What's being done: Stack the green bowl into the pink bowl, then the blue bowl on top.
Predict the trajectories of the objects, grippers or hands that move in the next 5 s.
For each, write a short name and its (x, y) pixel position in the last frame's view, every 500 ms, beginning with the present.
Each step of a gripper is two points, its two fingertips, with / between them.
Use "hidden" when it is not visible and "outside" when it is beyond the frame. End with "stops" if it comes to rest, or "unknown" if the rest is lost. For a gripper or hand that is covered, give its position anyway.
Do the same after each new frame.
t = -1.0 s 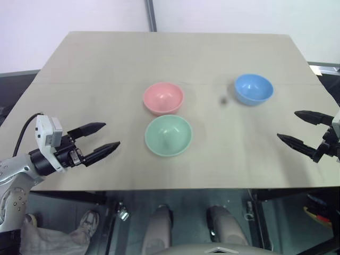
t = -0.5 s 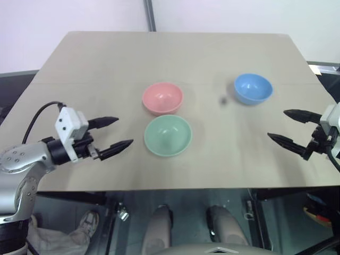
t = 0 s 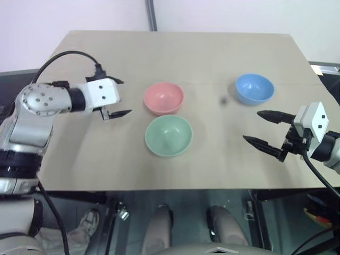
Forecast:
pink bowl: (163, 98) (163, 98) (148, 107) (133, 116) (129, 130) (150, 128) (157, 125) (161, 132) (164, 138) stops
green bowl: (168, 135) (168, 135) (168, 135) (168, 135) (175, 135) (199, 133) (217, 131) (217, 131) (217, 131) (221, 131) (213, 128)
left gripper: (124, 82)/(132, 110) (155, 98)/(146, 118) (137, 105)/(131, 127) (119, 111)/(117, 135) (114, 144)/(113, 149) (136, 133)/(134, 144) (143, 124)/(140, 139) (145, 123)/(139, 145) (146, 119)/(140, 153) (151, 117)/(156, 147) (147, 126)/(151, 156)
right gripper: (257, 113)/(243, 136) (258, 115)/(242, 139) (258, 114)/(241, 138) (257, 113)/(240, 137) (258, 113)/(240, 136) (261, 115)/(242, 138) (262, 117)/(243, 140) (252, 117)/(235, 141) (238, 119)/(224, 144) (226, 139)/(220, 158) (209, 145)/(208, 153)

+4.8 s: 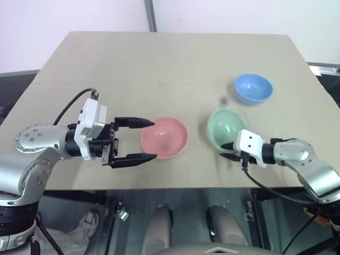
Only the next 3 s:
pink bowl: (164, 138) (164, 138) (164, 134) (162, 135) (158, 138) stops
green bowl: (226, 131) (193, 125) (171, 125) (162, 131) (158, 135) stops
blue bowl: (253, 89) (253, 89) (253, 89) (251, 89) (249, 86) (218, 89) (173, 105)
left gripper: (155, 124)/(157, 156) (136, 129)/(142, 156) (123, 134)/(129, 158) (127, 125)/(133, 151) (132, 122)/(137, 151) (123, 131)/(128, 157) (112, 136)/(116, 164)
right gripper: (220, 146)/(219, 154) (192, 144)/(190, 151) (174, 125)/(174, 142) (208, 93)/(203, 113) (237, 87)/(231, 98) (216, 101)/(208, 111) (174, 119)/(169, 131)

